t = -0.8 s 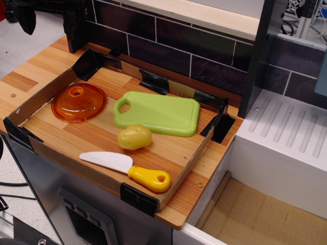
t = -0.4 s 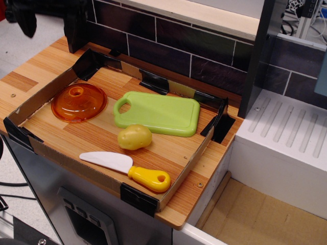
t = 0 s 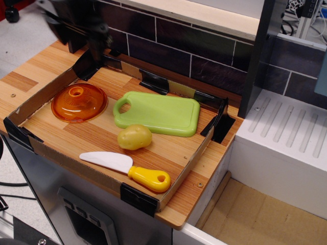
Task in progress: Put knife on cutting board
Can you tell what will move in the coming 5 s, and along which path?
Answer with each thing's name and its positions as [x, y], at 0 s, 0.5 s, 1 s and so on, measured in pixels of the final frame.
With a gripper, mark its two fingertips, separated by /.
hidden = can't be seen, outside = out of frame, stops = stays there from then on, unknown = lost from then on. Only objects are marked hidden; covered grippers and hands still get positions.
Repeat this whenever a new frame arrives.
toy knife with white blade and yellow handle: [128, 170] [128, 170] [128, 170] [128, 170] [128, 170] [128, 170] [128, 170] [129, 169] [128, 173] [125, 156] [129, 117]
black robot gripper: [99, 61]/[64, 43] [124, 79]/[113, 64] [151, 102]/[148, 81] [157, 132]/[166, 106] [151, 168]/[172, 137] [148, 184]/[173, 153] [146, 195]/[171, 164] [151, 193]/[168, 171] [150, 196]/[165, 176] [150, 173]/[161, 154] [158, 127]/[165, 111]

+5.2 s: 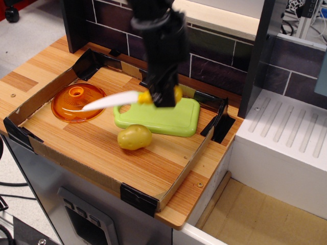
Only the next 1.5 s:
toy knife with white blade and yellow handle: [135, 98] [140, 91] [135, 108] [135, 108]
black robot gripper: [166, 106]/[170, 90] [169, 99]/[171, 84] [166, 120]/[169, 104] [173, 119]/[176, 99]

